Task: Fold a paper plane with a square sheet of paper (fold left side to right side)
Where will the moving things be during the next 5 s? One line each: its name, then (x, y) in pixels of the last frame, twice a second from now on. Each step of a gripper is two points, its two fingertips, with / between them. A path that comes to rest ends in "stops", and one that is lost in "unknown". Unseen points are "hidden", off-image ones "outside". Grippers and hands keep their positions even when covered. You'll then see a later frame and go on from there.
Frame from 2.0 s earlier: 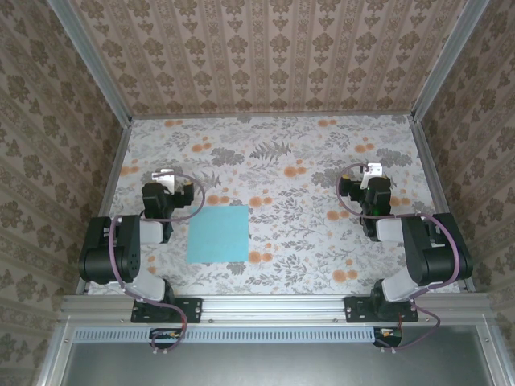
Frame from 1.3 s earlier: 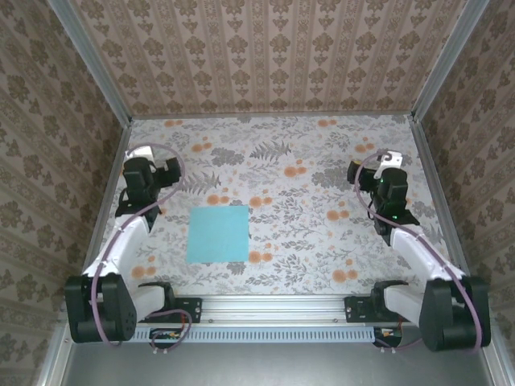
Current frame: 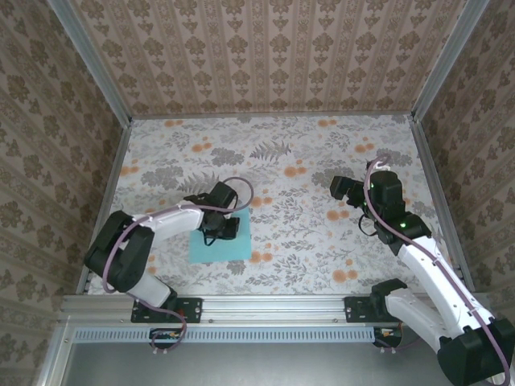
light blue paper sheet: (220, 234) (239, 223) (259, 213) (270, 207) (270, 207) (270, 207) (271, 206) (273, 205) (273, 201) (280, 191) (282, 183)
robot's left gripper: (231, 235)/(231, 235) (256, 225)/(256, 225) (279, 212)/(279, 212) (281, 210)/(281, 210) (247, 194)/(268, 196) (245, 216)/(261, 214) (249, 222)/(260, 221) (251, 220)/(261, 219) (248, 217)/(259, 215) (221, 190)/(237, 186) (237, 170)/(244, 178)
robot's right gripper: (337, 180)/(364, 187) (337, 182)/(365, 188) (336, 183)/(363, 189) (332, 186)/(361, 192) (319, 186)/(347, 190) (280, 188)/(307, 187) (274, 194)/(299, 192) (267, 200)/(291, 198) (269, 202)/(279, 201) (273, 187)/(280, 186) (275, 177)/(277, 173)

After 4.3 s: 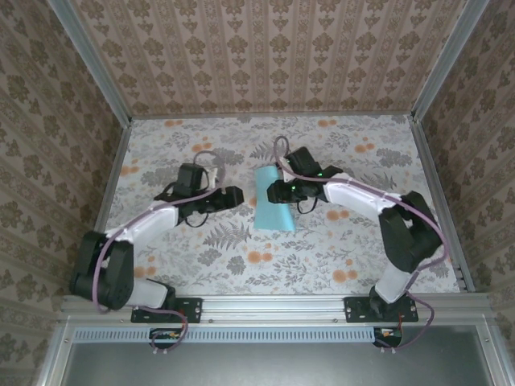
light blue paper sheet: (273, 199) (284, 185) (280, 181) (279, 192) (279, 213) (280, 221) (282, 221) stops
robot's left gripper: (228, 202)/(244, 198) (229, 172)/(239, 177) (252, 169)/(255, 176) (255, 174)/(255, 174) (256, 201)/(256, 201) (253, 210)/(253, 210) (255, 208)/(261, 206) (269, 206)/(275, 203) (272, 204)/(277, 201) stops
robot's right gripper: (270, 197)/(278, 196) (275, 180)/(279, 176) (274, 172)/(276, 168) (282, 168)/(288, 165) (294, 188)/(311, 186) (294, 219)/(299, 219) (293, 224)/(297, 224) (290, 223)/(295, 224) (284, 210)/(294, 213) (277, 213)/(284, 217) (279, 216)/(280, 217)

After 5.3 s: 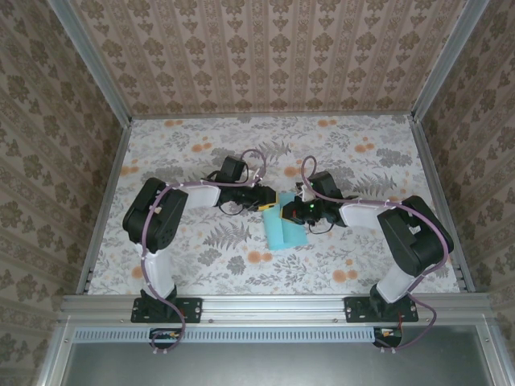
robot's left gripper: (273, 205)/(278, 202) (259, 197)/(268, 193) (266, 217)/(278, 214) (270, 218)/(279, 216) (271, 218)/(280, 216) stops
robot's right gripper: (280, 216)/(280, 216) (290, 218)/(290, 218) (296, 220)/(297, 220) (296, 217)/(300, 218) (307, 211)/(318, 214) (313, 207)/(324, 210) stops

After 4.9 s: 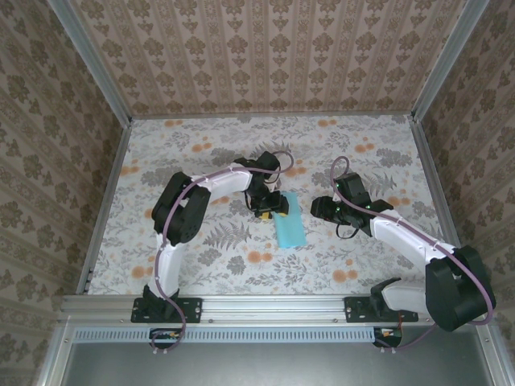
robot's left gripper: (271, 219)/(284, 217) (271, 219)/(284, 217) (271, 219)/(284, 217) (271, 219)/(284, 216) (271, 219)/(284, 217) (271, 219)/(284, 217) (271, 217)/(285, 215) (278, 199)/(288, 198) (289, 212)/(293, 212) (282, 217)/(285, 217) (271, 213)/(274, 213)
robot's right gripper: (314, 208)/(325, 212) (314, 209)/(325, 212) (313, 209)/(324, 212) (313, 209)/(324, 212) (303, 219)/(304, 219) (298, 222)/(298, 222) stops

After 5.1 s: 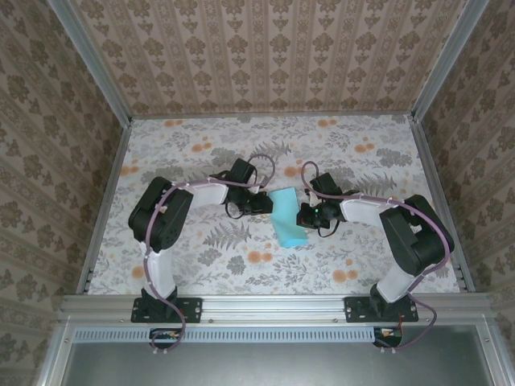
robot's left gripper: (269, 212)/(272, 212) (277, 209)/(280, 209) (277, 209)/(279, 209) (276, 199)/(279, 199) (275, 191)/(278, 191) (268, 187)/(273, 187) (280, 204)/(284, 204) (280, 208)/(284, 208) stops
robot's right gripper: (299, 224)/(299, 224) (298, 224)/(299, 224) (299, 224)/(299, 224) (299, 224)/(299, 224) (299, 224)/(299, 224) (299, 224)/(299, 224) (298, 224)/(299, 224) (298, 224)/(298, 224) (301, 216)/(302, 217) (293, 200)/(293, 201) (292, 204)/(293, 205)

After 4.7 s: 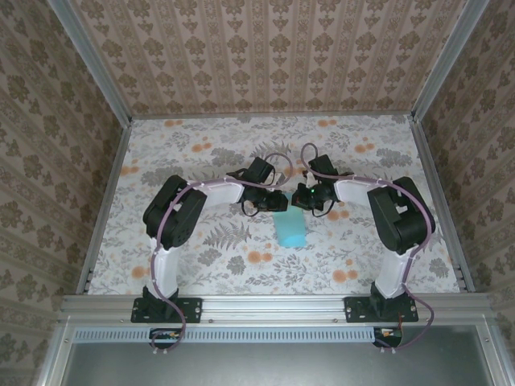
robot's left gripper: (281, 209)/(286, 209) (281, 209)/(286, 209) (281, 214)/(286, 214) (281, 223)/(284, 223) (280, 231)/(283, 232) (281, 241)/(284, 241) (283, 246)/(285, 246) (282, 249)/(285, 250) (281, 236)/(285, 237) (287, 242)/(290, 242) (283, 251)/(286, 251)

